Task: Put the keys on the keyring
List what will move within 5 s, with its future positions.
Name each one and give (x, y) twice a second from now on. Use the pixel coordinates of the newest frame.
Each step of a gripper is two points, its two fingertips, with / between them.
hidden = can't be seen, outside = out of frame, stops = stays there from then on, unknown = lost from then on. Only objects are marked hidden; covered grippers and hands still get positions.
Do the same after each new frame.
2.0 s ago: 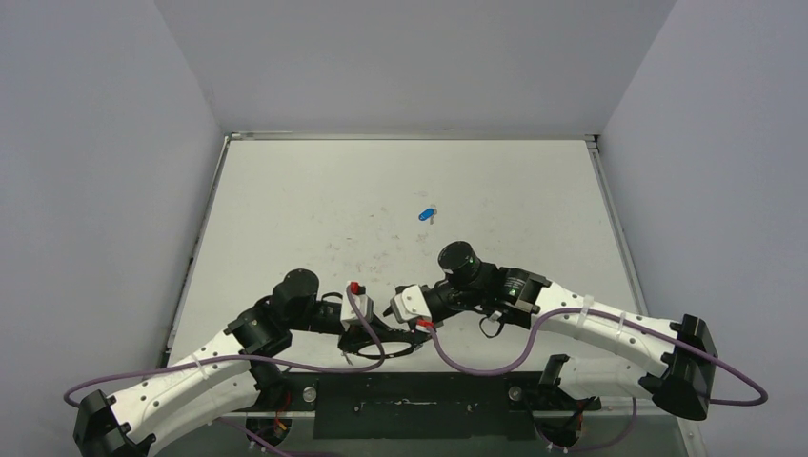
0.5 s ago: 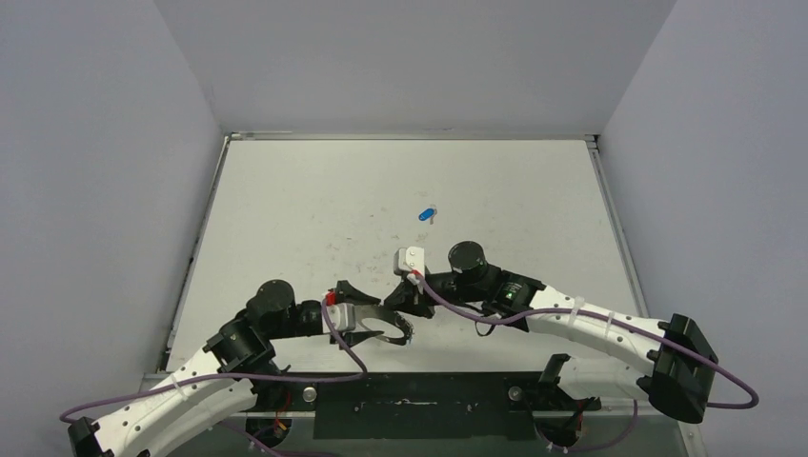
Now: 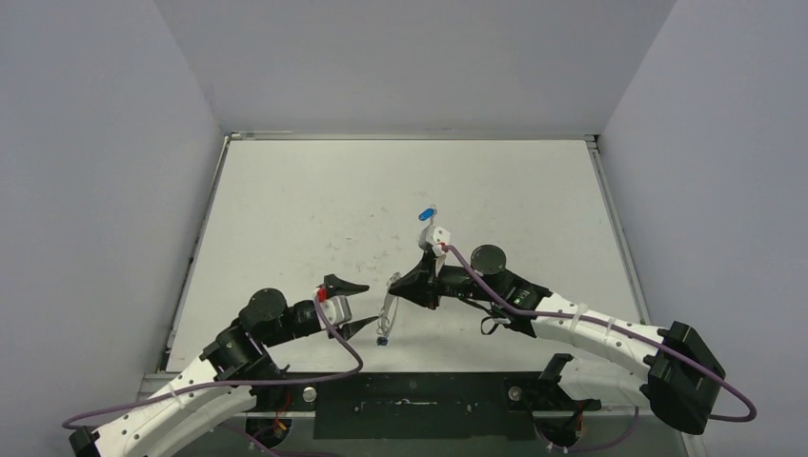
large metal keyring: (388, 309) (385, 318) (382, 321) (379, 323) (379, 332) (380, 337) (384, 335) (389, 329) (385, 325) stops
robot's left gripper: (369, 288)/(377, 314) (372, 293)/(380, 314) (375, 299)/(382, 318) (367, 293)/(377, 315) (364, 297)/(371, 311) (375, 307)/(381, 324) stops
robot's right gripper: (389, 289)/(390, 286) (390, 301)/(391, 299) (383, 301)/(384, 298) (379, 303)/(380, 301) (377, 316)/(377, 313) (376, 320)/(376, 317) (377, 319)/(377, 316) (376, 317)/(376, 314) (374, 320)/(374, 308) (387, 316)/(395, 269) (422, 275)/(456, 254)

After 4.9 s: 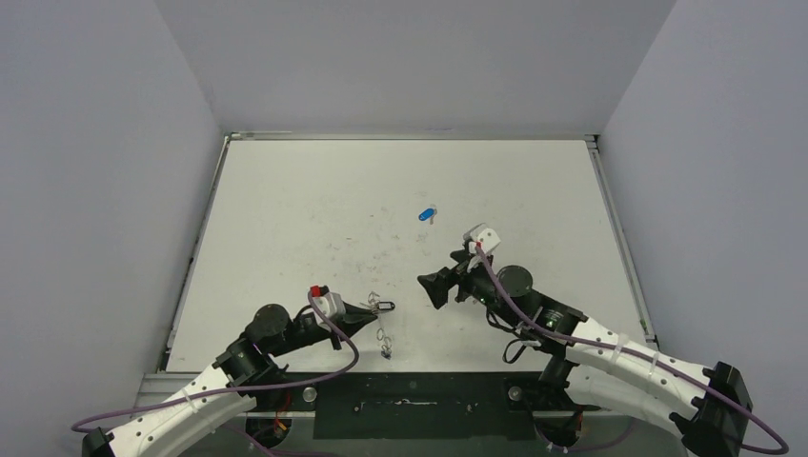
key with black tag: (487, 298) (487, 298) (487, 298) (487, 298) (484, 295) (485, 297) (472, 287) (462, 272) (447, 281) (421, 299) (398, 311)
robot's right gripper: (419, 276)/(451, 252) (463, 280)/(503, 276) (490, 277)/(513, 284) (482, 283)/(499, 291) (485, 286)/(492, 290) (486, 286)/(489, 287) (467, 281)/(470, 281) (462, 263)/(464, 262) (443, 272)/(444, 270) (413, 290)/(414, 287) (392, 311)/(393, 308)

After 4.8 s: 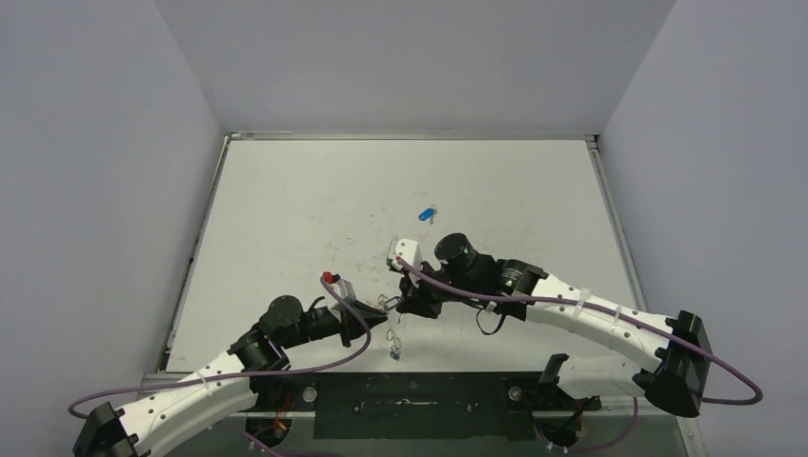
robot's right gripper: (397, 308)/(398, 305) (386, 315)/(386, 312) (381, 315)/(382, 312) (382, 309)/(383, 306) (384, 304)/(385, 301) (390, 311)/(403, 277) (401, 326)/(406, 288) (388, 329)/(388, 304) (387, 324)/(386, 312) stops

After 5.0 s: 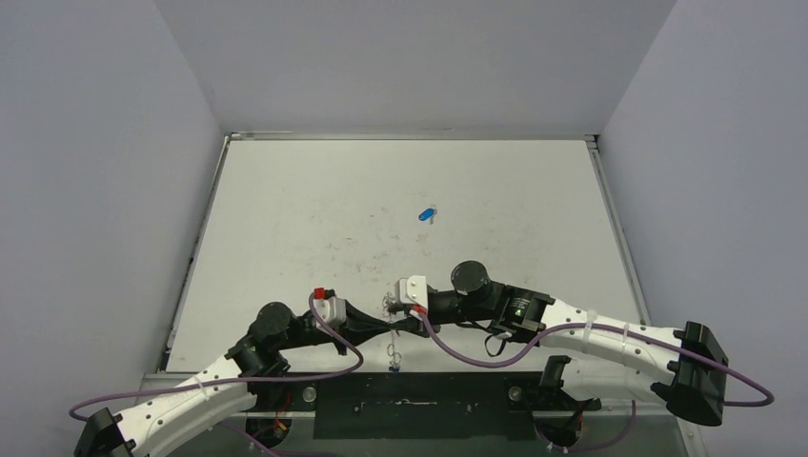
large metal keyring: (391, 333) (393, 338) (393, 339) (392, 341) (391, 343) (390, 345) (399, 341) (408, 342) (405, 333) (398, 330) (402, 336)
key with black tag: (389, 304) (399, 331) (400, 337) (398, 336) (396, 339) (394, 341) (401, 334) (406, 333) (405, 327) (404, 328) (406, 335)
robot's right gripper: (389, 325)/(388, 310) (394, 322)/(394, 304) (390, 327)/(390, 316) (394, 327)/(394, 310) (392, 330)/(391, 312) (389, 327)/(388, 323) (393, 323)/(393, 320) (398, 326)/(398, 323) (398, 316)/(398, 313) (398, 316)/(398, 313) (400, 328)/(399, 325)

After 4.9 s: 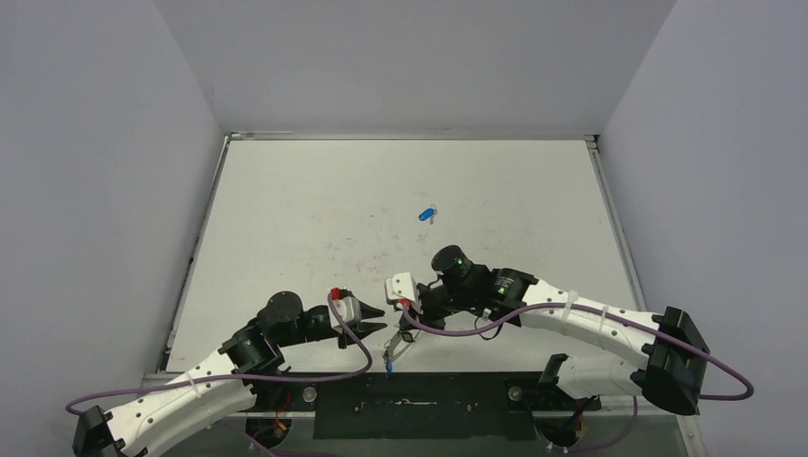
key with black tag: (407, 335) (405, 337) (405, 336) (405, 313) (403, 327) stops
robot's left gripper: (384, 313)/(387, 323) (393, 318)/(395, 332) (399, 323)/(399, 325) (397, 321)/(397, 324) (395, 318)/(396, 321) (395, 317)/(395, 320) (394, 317)/(395, 320) (394, 317)/(395, 320) (387, 307)/(390, 316) (388, 311)/(390, 322) (391, 317)/(392, 324)
robot's right gripper: (400, 327)/(399, 324) (400, 329)/(399, 326) (400, 328)/(399, 325) (404, 322)/(405, 291) (398, 313)/(398, 298) (399, 319)/(398, 300) (397, 322)/(396, 308) (396, 319)/(396, 316) (397, 318)/(397, 315) (394, 320)/(394, 317) (394, 326)/(394, 323)

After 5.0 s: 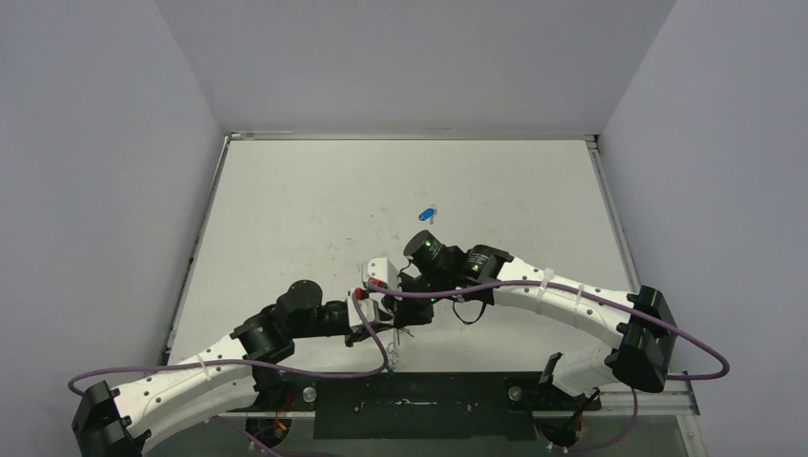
key with black tag: (405, 329) (402, 332) (384, 331) (383, 327) (384, 328) (392, 327) (389, 321) (390, 323) stops
robot's left gripper: (392, 317)/(393, 324) (394, 322)/(395, 325) (391, 320)/(392, 323) (392, 316)/(393, 319) (392, 317)/(393, 320) (389, 315)/(390, 317) (386, 308)/(387, 311) (384, 302)/(386, 310) (383, 304)/(386, 314) (391, 313)/(392, 317) (392, 315)/(393, 322)
robot's right gripper: (394, 326)/(394, 323) (395, 324)/(395, 319) (402, 312)/(403, 293) (395, 321)/(393, 303) (392, 318)/(391, 315) (392, 318)/(391, 315) (391, 313)/(390, 309) (392, 309)/(392, 306) (392, 314)/(392, 311) stops

